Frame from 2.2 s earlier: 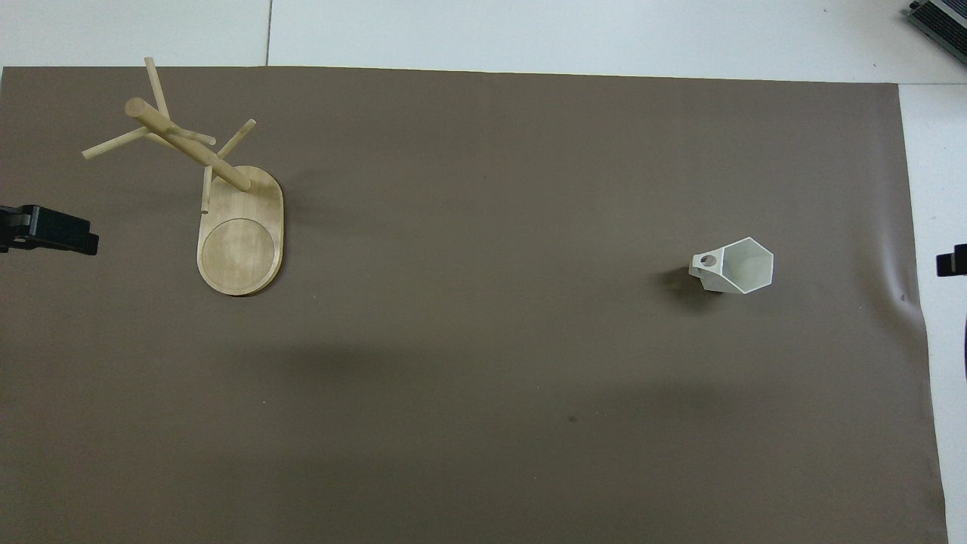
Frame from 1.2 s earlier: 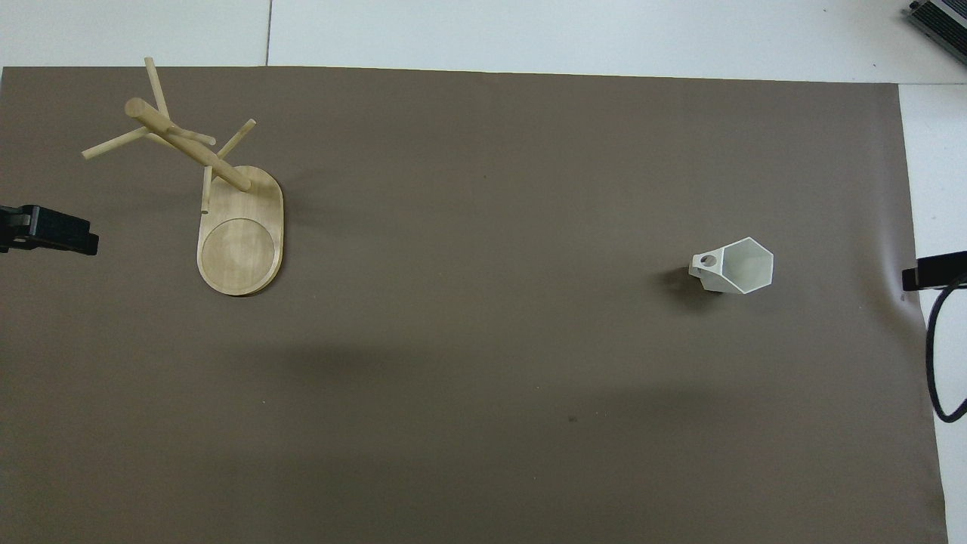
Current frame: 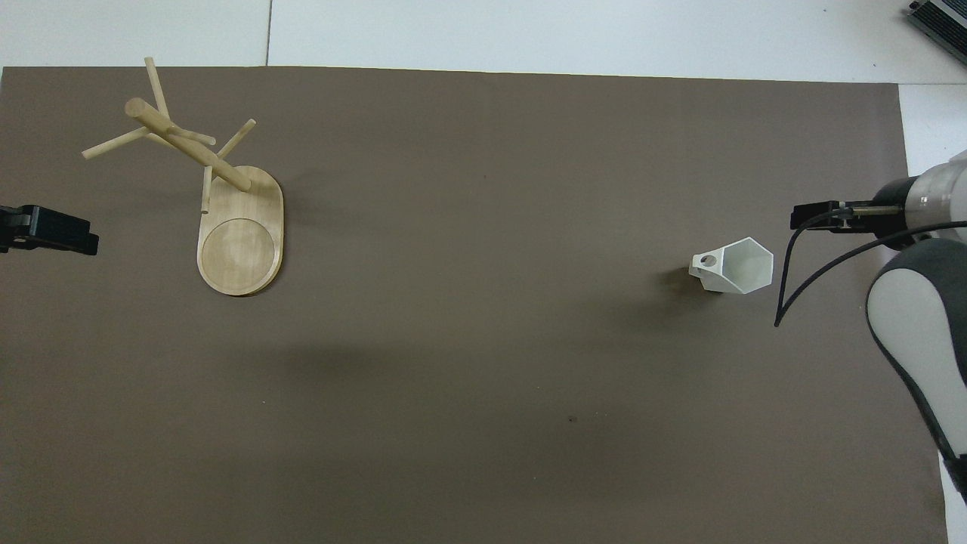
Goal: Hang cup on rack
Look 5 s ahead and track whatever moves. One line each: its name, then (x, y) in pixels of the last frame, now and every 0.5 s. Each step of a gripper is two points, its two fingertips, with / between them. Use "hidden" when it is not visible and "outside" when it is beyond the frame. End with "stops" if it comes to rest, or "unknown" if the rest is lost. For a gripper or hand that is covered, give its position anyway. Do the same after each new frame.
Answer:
white hexagonal cup: (734, 266) (734, 266) (734, 266) (734, 266) (734, 266) (735, 264) (739, 257) (740, 236) (715, 212) (635, 218) (539, 233)
robot's left gripper: (85, 243)/(0, 241) (85, 243)/(0, 242) (85, 243)/(0, 242) (85, 243)/(0, 242) (85, 243)/(0, 242) (85, 243)/(0, 242) (85, 244)/(0, 242) (92, 246)/(7, 243) (220, 244)/(143, 231) (285, 267)/(231, 225) (295, 281)/(266, 217)
robot's right gripper: (847, 221)/(782, 218) (813, 234)/(754, 231) (802, 250)/(745, 250) (789, 262)/(738, 262) (775, 263)/(744, 263) (762, 258)/(758, 258) (763, 254)/(760, 254) (780, 225)/(777, 225) (772, 206)/(768, 206) (675, 213)/(672, 212) (557, 236)/(554, 236)

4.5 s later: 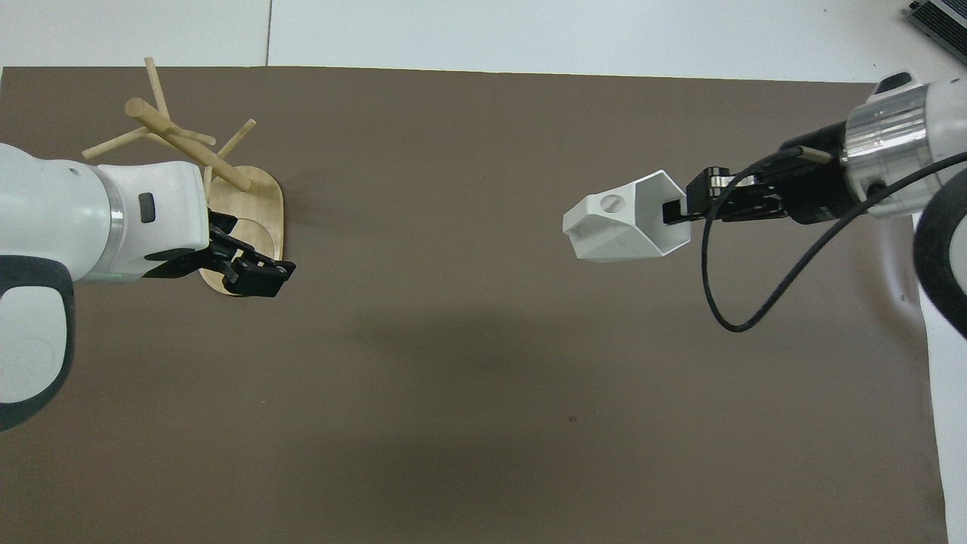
white hexagonal cup: (629, 219) (534, 233) (514, 240) (396, 236) (376, 234) (373, 241) stops
robot's left gripper: (285, 268)/(232, 224) (296, 282)/(268, 217) (326, 298)/(307, 228) (362, 328)/(349, 253) (365, 329)/(353, 255) (358, 314)/(347, 243) (364, 316)/(356, 244) (368, 312)/(359, 239) (365, 312)/(357, 238) (348, 307)/(339, 232) (353, 309)/(345, 234)
robot's right gripper: (667, 214)/(664, 213) (553, 239)/(549, 238) (477, 245)/(474, 243) (433, 244)/(430, 241) (424, 249)/(421, 246) (421, 256)/(418, 254) stops

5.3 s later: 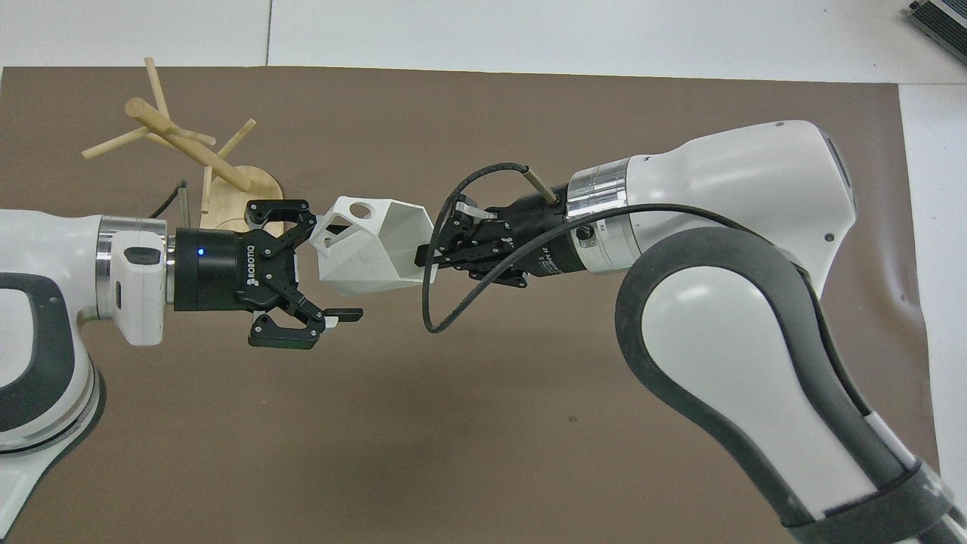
white hexagonal cup: (373, 245) (375, 249) (379, 251) (383, 253) (376, 256) (351, 247) (323, 224) (310, 216) (294, 186) (282, 165) (256, 157)
robot's left gripper: (357, 309)/(348, 233) (363, 297)/(356, 239) (364, 297)/(357, 239) (370, 301)/(363, 243) (364, 303)/(356, 247) (344, 289)/(325, 241) (314, 262)/(285, 219) (302, 250)/(267, 214) (287, 219)/(248, 181) (290, 214)/(248, 184) (265, 203)/(220, 177)
robot's right gripper: (421, 259)/(418, 257) (422, 261)/(419, 259) (422, 261)/(419, 259) (447, 272)/(405, 237) (463, 271)/(411, 230) (552, 223)/(499, 196) (670, 211)/(606, 208) (836, 210)/(771, 213) (910, 225)/(840, 223) (926, 237)/(853, 236) (955, 247)/(878, 245)

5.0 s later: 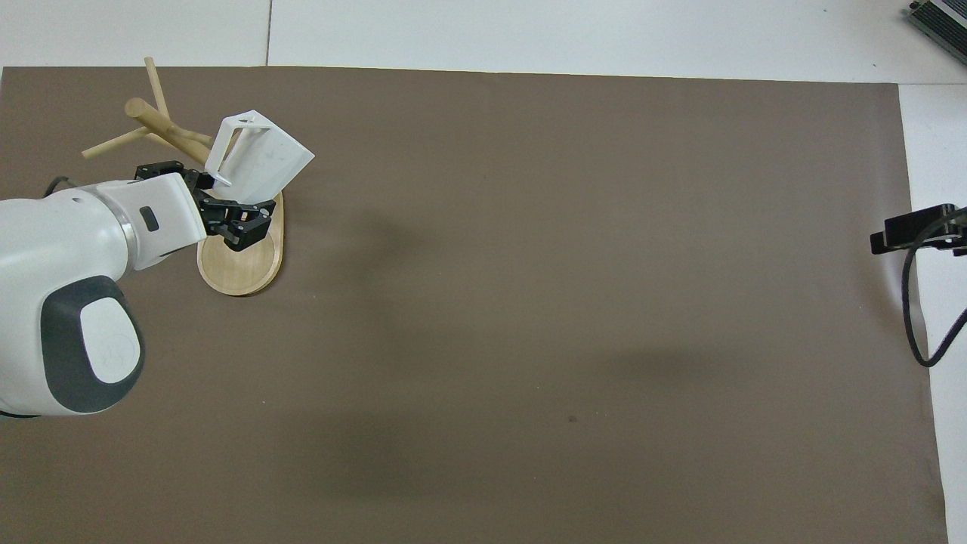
white hexagonal cup: (257, 157) (247, 160) (243, 165) (235, 163) (215, 158) (209, 156) (212, 156) (220, 142) stops
robot's left gripper: (266, 203)/(221, 176) (262, 204)/(216, 183) (262, 207)/(215, 194) (255, 204)/(209, 199) (247, 196)/(203, 200) (248, 189)/(206, 199) (250, 190)/(207, 202) (259, 203)/(206, 219) (248, 215)/(186, 221) (223, 253)/(152, 248) (180, 255)/(98, 245)
robot's right gripper: (955, 246)/(878, 244) (950, 259)/(873, 257) (948, 258)/(870, 257) (964, 227)/(883, 227) stops

